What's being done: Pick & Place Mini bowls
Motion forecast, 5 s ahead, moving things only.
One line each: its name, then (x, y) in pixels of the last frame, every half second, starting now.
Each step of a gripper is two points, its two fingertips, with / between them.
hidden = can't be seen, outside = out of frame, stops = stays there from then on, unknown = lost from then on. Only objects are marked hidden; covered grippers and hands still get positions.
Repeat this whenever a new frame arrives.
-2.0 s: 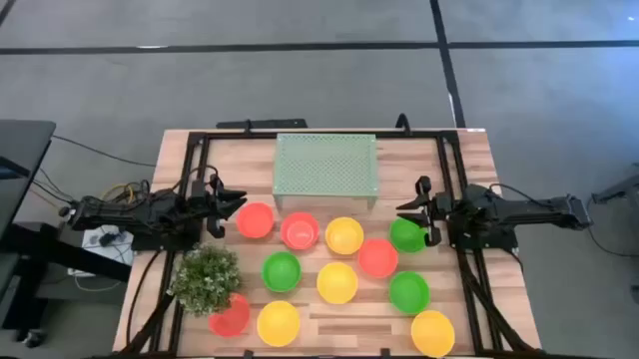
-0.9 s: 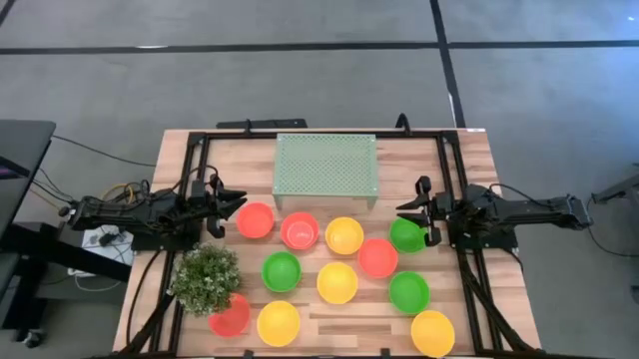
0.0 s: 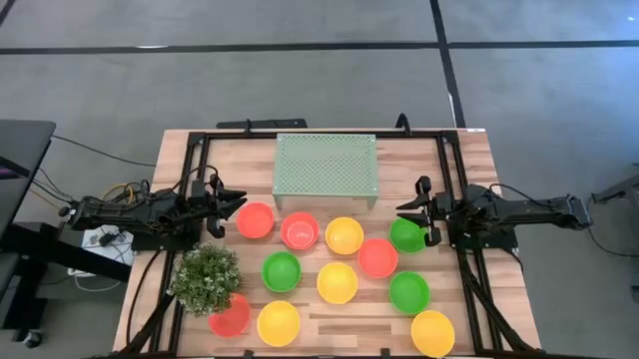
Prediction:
green perforated shelf: (326, 168) (326, 168) (326, 168) (326, 168) (326, 168) (326, 168) (326, 168) (326, 168) (326, 168) (332, 177) (332, 178)
robot's left gripper: (247, 194)/(248, 200) (247, 194)/(248, 200) (247, 194)/(248, 200) (247, 194)/(248, 200) (247, 194)/(248, 200) (243, 189)/(243, 194) (234, 185)/(234, 191) (271, 190)/(271, 195) (276, 187)/(278, 199) stops
robot's right gripper: (396, 213)/(395, 208) (396, 213)/(395, 208) (396, 213)/(395, 208) (396, 213)/(395, 208) (396, 213)/(395, 208) (396, 212)/(395, 207) (402, 197)/(402, 192) (361, 216)/(360, 211) (341, 227)/(341, 220) (345, 251)/(344, 241) (359, 252)/(358, 243)

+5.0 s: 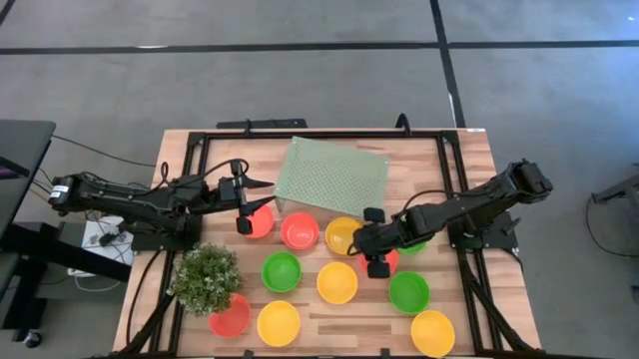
yellow bowl: (344, 235) (344, 235) (344, 235) (344, 235) (344, 235) (346, 236) (351, 232) (355, 214) (359, 200) (363, 186) (366, 176)
robot's left gripper: (275, 185)/(277, 196) (275, 185)/(277, 196) (275, 185)/(277, 196) (275, 185)/(277, 197) (275, 185)/(277, 196) (275, 184)/(276, 196) (274, 184)/(276, 195) (274, 183)/(276, 194) (273, 182)/(275, 193) (274, 182)/(276, 193) (295, 204)/(296, 216)
robot's right gripper: (359, 252)/(358, 243) (364, 242)/(365, 234) (370, 224)/(371, 216) (363, 235)/(363, 226) (351, 257)/(350, 249) (350, 258)/(350, 250) (352, 256)/(352, 255) (362, 222)/(362, 222) (366, 198)/(366, 198) (367, 197)/(366, 193) (362, 199)/(361, 192)

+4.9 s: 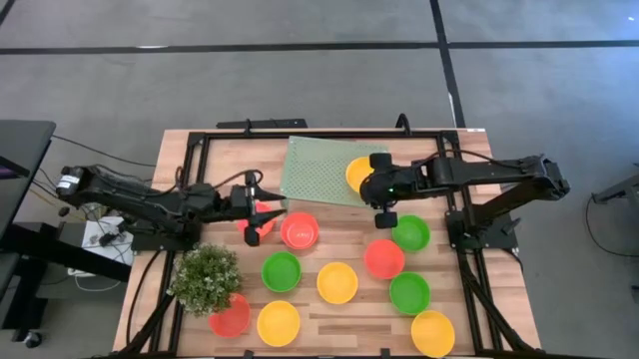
red bowl: (300, 230) (300, 230) (301, 232) (301, 230) (305, 228) (310, 218) (315, 196) (321, 174) (324, 172) stops
robot's left gripper: (288, 199)/(289, 211) (303, 224)/(304, 234) (303, 247)/(304, 256) (301, 243)/(302, 249) (309, 256)/(309, 257) (312, 225)/(312, 225) (319, 191)/(319, 191) (325, 191)/(325, 191) (330, 185)/(330, 189) (330, 180)/(331, 186) (329, 212)/(328, 219)
robot's right gripper: (362, 197)/(361, 189) (374, 227)/(373, 221) (363, 246)/(363, 241) (366, 271)/(365, 265) (368, 275)/(368, 269) (364, 266)/(363, 260) (358, 262)/(357, 256) (353, 243)/(353, 238) (356, 253)/(356, 248) stops

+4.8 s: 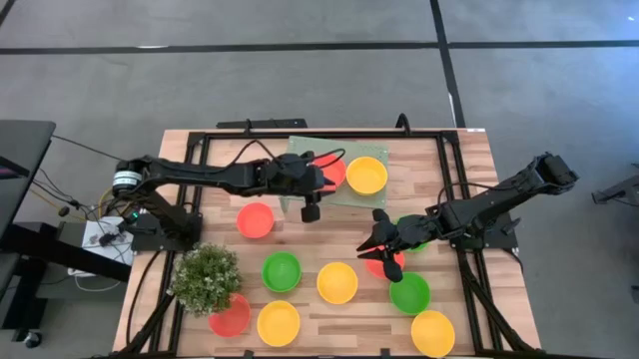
green bowl: (282, 271) (282, 271) (282, 271) (282, 271) (282, 271) (278, 274) (278, 273) (280, 255) (285, 217) (289, 190) (293, 171)
small potted plant: (206, 279) (203, 281) (201, 283) stops
robot's left gripper: (336, 187)/(336, 194) (303, 250)/(302, 257) (275, 281)/(274, 288) (270, 280)/(268, 287) (273, 280)/(270, 286) (274, 280)/(272, 286) (270, 285)/(268, 291) (279, 283)/(279, 283) (287, 224)/(287, 224) (286, 196)/(286, 197) (294, 188)/(294, 190)

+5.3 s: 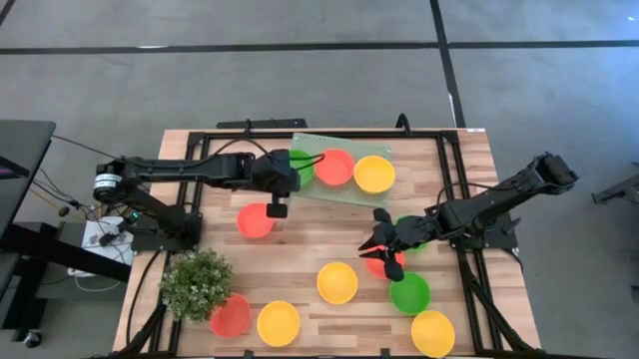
yellow bowl: (337, 283) (337, 283) (337, 283) (337, 283) (337, 283) (337, 283) (337, 283) (342, 276) (349, 264) (355, 252) (370, 172)
robot's left gripper: (298, 184)/(298, 186) (299, 180)/(299, 182) (301, 175)/(301, 181) (304, 190)/(304, 199) (292, 269)/(289, 277) (289, 266)/(287, 274) stops
robot's right gripper: (360, 257)/(359, 251) (360, 257)/(359, 251) (360, 257)/(359, 251) (360, 257)/(359, 251) (347, 272)/(345, 266) (327, 303)/(325, 297) (330, 316)/(328, 306) (336, 309)/(336, 295) (342, 300)/(342, 299) (358, 271)/(358, 271) (367, 196)/(367, 195)

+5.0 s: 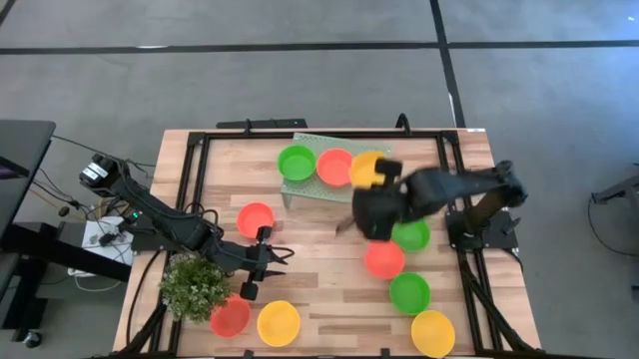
yellow bowl: (370, 172) (379, 157) (386, 166) (383, 170) (378, 174) stops
robot's left gripper: (287, 265)/(285, 273) (287, 266)/(285, 275) (285, 270)/(283, 278) (289, 258)/(289, 266) (290, 257)/(289, 265) (290, 257)/(289, 265) (292, 250)/(292, 258) (297, 238)/(297, 246) stops
robot's right gripper: (367, 196)/(367, 195) (372, 179)/(372, 179) (384, 184)/(384, 184) (374, 187)/(374, 187) (369, 191)/(370, 189) (367, 194)/(369, 186) (370, 236)/(373, 226) (373, 289)/(377, 281) (378, 279)/(381, 272) (374, 275)/(377, 268) (374, 275)/(376, 268)

